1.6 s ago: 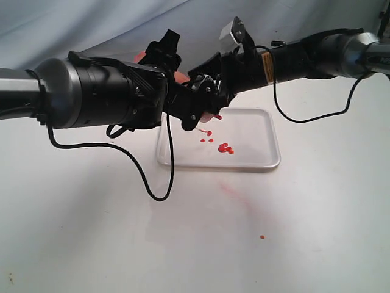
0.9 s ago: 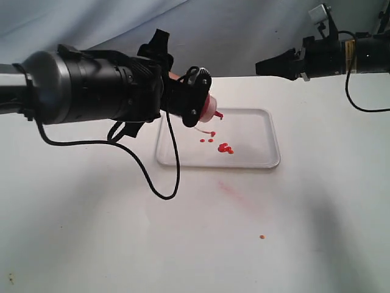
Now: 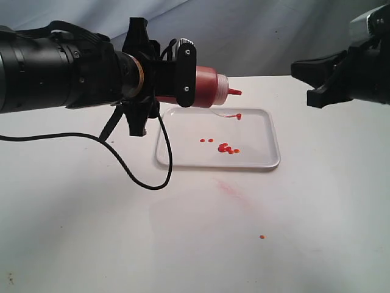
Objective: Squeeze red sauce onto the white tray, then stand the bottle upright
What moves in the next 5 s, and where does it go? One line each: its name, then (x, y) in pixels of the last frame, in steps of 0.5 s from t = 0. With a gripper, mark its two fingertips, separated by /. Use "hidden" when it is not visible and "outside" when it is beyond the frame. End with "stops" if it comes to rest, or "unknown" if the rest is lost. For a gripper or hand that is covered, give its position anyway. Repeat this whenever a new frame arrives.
red sauce squeeze bottle: (190, 87) (190, 96) (190, 105) (187, 106) (167, 120) (160, 107) (157, 120) (168, 131) (175, 134) (182, 159) (186, 172)
robot's left gripper: (156, 61)/(155, 100) (154, 62)/(157, 100) (155, 89)/(161, 126) (152, 102)/(167, 134) (145, 122)/(162, 151) (149, 108)/(167, 139) (151, 126)/(169, 156) (164, 138)/(179, 170) (171, 141)/(186, 175) (194, 165)/(207, 202) (197, 180)/(210, 216)
robot's right gripper: (292, 68)/(292, 68) (264, 92)/(264, 92) (270, 95)/(270, 95) (271, 96)/(271, 96) (271, 98)/(271, 98) (249, 116)/(250, 116) (214, 140)/(241, 108) (179, 145)/(211, 115) (149, 141)/(182, 107) (142, 173)/(160, 137) (153, 195)/(170, 158)

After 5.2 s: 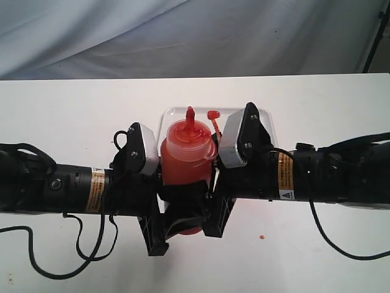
red sauce squeeze bottle: (188, 175) (198, 181) (204, 187) (207, 193) (209, 192) (210, 190) (212, 188) (214, 185) (214, 185) (211, 190) (208, 199)
robot's left gripper: (200, 183)/(212, 218) (214, 189)/(222, 223) (213, 191)/(222, 224) (217, 189)/(226, 236) (196, 194)/(193, 249) (130, 142)/(137, 178) (122, 136)/(129, 170) stops
robot's right gripper: (158, 195)/(175, 159) (181, 199)/(200, 167) (190, 205)/(210, 175) (193, 209)/(212, 178) (194, 210)/(213, 179) (194, 209)/(213, 179) (193, 207)/(214, 179) (201, 225)/(229, 188) (200, 231)/(229, 194) (205, 249)/(229, 207) (212, 259)/(237, 210)

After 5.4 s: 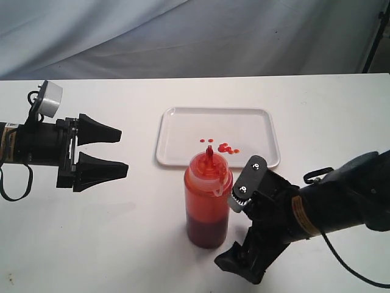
robot's left gripper: (122, 136)/(129, 170) (123, 145)/(126, 182) (123, 145)/(127, 180) (123, 140)/(129, 161) (121, 115)/(121, 115) (86, 35)/(86, 35) (80, 39)/(80, 39) outside outside outside outside
robot's right gripper: (216, 263)/(242, 214) (267, 157)/(323, 118) (326, 89)/(367, 70) outside outside stops

